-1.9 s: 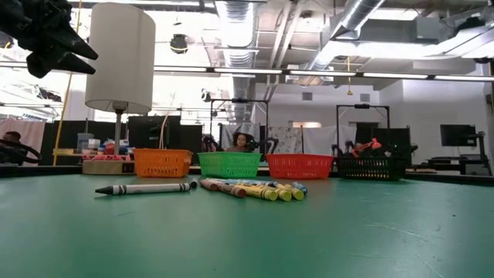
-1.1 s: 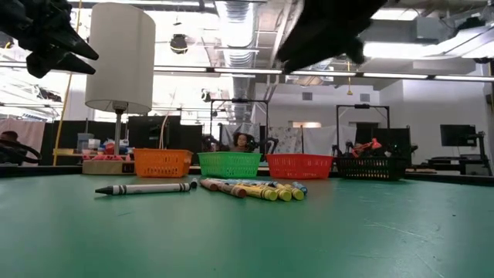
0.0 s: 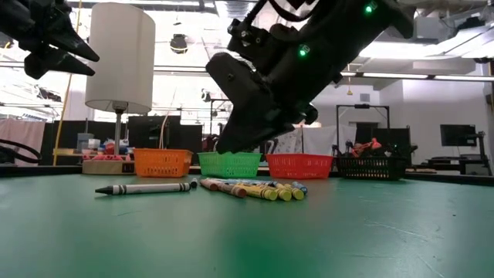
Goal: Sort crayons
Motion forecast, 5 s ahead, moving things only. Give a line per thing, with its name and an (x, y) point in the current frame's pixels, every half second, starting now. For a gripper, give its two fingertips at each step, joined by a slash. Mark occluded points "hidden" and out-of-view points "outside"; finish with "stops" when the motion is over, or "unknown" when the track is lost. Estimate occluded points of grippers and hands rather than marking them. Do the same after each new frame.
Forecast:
blue crayon: (259, 184) (259, 184) (259, 184) (260, 184) (260, 184) (268, 184) (296, 183) stops
blue crayon: (269, 184) (269, 184) (269, 184) (269, 184) (270, 184) (277, 184) (305, 183) stops
blue crayon: (299, 188) (299, 188) (299, 188) (299, 188) (299, 188) (302, 188) (311, 188) stops
black crayon with gray wrapper: (194, 184) (194, 184) (194, 184) (192, 183) (188, 183) (185, 182) (179, 182) (152, 182) (134, 182) (123, 182) (136, 182)
brown crayon: (208, 185) (208, 185) (208, 185) (204, 185) (198, 185) (193, 185) (195, 185) stops
robot's right gripper: (220, 147)/(231, 147) (219, 144)/(228, 143) (211, 169)/(222, 167) (213, 172)/(223, 171) (221, 181)/(232, 179) (229, 189)/(239, 186) (228, 188)/(236, 185) (212, 170)/(219, 167) (222, 186)/(228, 182) (222, 192)/(228, 189) (227, 193)/(228, 193)

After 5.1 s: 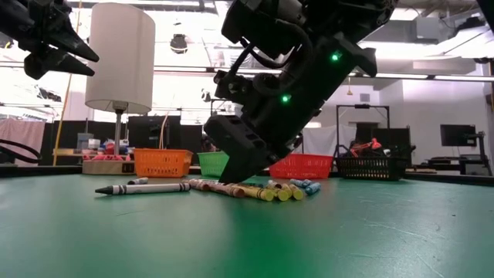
blue crayon: (235, 184) (250, 145) (266, 107) (281, 69) (262, 78) (232, 112) (228, 134) (225, 150) (226, 158) hidden hidden
robot's right gripper: (227, 189)/(227, 189) (224, 144)/(224, 144) (239, 95)/(239, 95) (274, 67)/(274, 67) (258, 80)/(258, 80) (231, 110)/(231, 110) (225, 143)/(225, 143) (225, 144)/(225, 144) (223, 142)/(226, 143) (219, 125)/(223, 127) (261, 150)/(265, 152)

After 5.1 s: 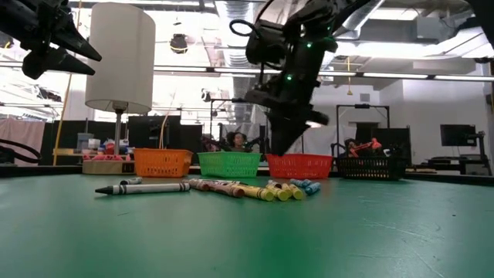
blue crayon: (296, 183) (296, 183) (296, 183) (298, 183) (303, 183) (306, 183) (296, 177) (260, 146) (234, 122) (231, 131) (230, 151)
blue crayon: (306, 183) (306, 183) (306, 183) (309, 183) (315, 183) (331, 184) (361, 185) (386, 186) (405, 186) (416, 186) (414, 186)
robot's right gripper: (272, 154)/(276, 155) (286, 158)/(293, 158) (294, 171)/(306, 170) (290, 179)/(302, 179) (299, 189)/(311, 189) (302, 190)/(307, 189) (299, 186)/(299, 186) (249, 148)/(249, 148) (233, 109)/(233, 109) (223, 129)/(223, 129) (225, 154)/(225, 154)

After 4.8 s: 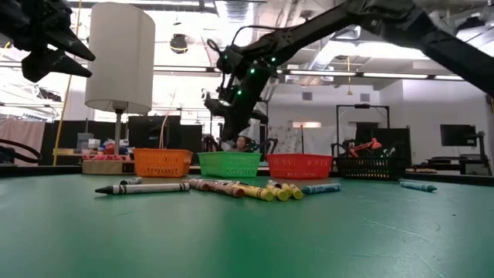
blue crayon: (228, 145) (232, 161) (232, 162) (232, 168) (232, 171) hidden hidden hidden hidden hidden hidden
blue crayon: (418, 186) (408, 186) stops
robot's right gripper: (224, 142)/(224, 142) (226, 163)/(226, 163) (228, 163)/(228, 163) (229, 167)/(229, 167) (228, 167)/(230, 167) (224, 155)/(227, 156) (263, 129)/(265, 130) (307, 108)/(309, 108) (399, 153)/(404, 153) (396, 169)/(410, 170) (396, 194)/(412, 193)

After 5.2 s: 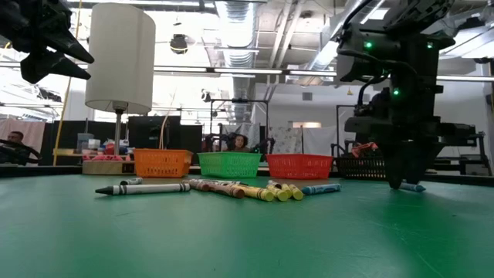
blue crayon: (408, 186) (407, 186) (373, 173) (333, 159) (266, 146) (232, 142) (229, 151) (228, 153) (233, 162) (235, 170) hidden
robot's right gripper: (399, 198)/(414, 197) (407, 199)/(411, 199) (383, 183)/(383, 184) (331, 158)/(331, 158) (260, 146)/(260, 146) (226, 135)/(226, 135) (233, 151)/(233, 151) (230, 150)/(230, 150) (231, 155)/(231, 155) (232, 163)/(233, 163) (229, 158)/(233, 158)

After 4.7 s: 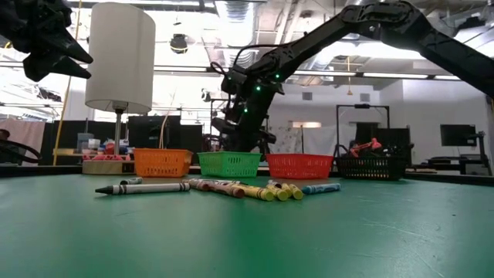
blue crayon: (320, 189) (320, 189) (320, 189) (320, 189) (320, 189) (320, 189) (321, 189) (326, 189) (312, 169) (285, 145) (244, 122)
yellow crayon: (277, 192) (277, 192) (277, 192) (277, 192) (277, 192) (277, 192) (275, 192) (270, 192) stops
yellow crayon: (295, 192) (295, 192) (295, 192) (295, 192) (295, 192) (295, 192) (293, 191) (287, 191) (283, 191) stops
robot's left gripper: (89, 86)/(91, 74) (96, 76)/(97, 63) (98, 59)/(94, 43) (98, 58)/(92, 43) (100, 59)/(94, 45) (99, 60)/(94, 46) stops
robot's right gripper: (230, 163)/(233, 163) (231, 139)/(235, 140) (284, 104)/(286, 104) (324, 110)/(319, 111) (319, 148)/(313, 148) (337, 178)/(321, 174) (334, 197)/(317, 191) (329, 199)/(326, 198) (327, 188)/(326, 188) (268, 134)/(268, 134) (219, 107)/(219, 107)

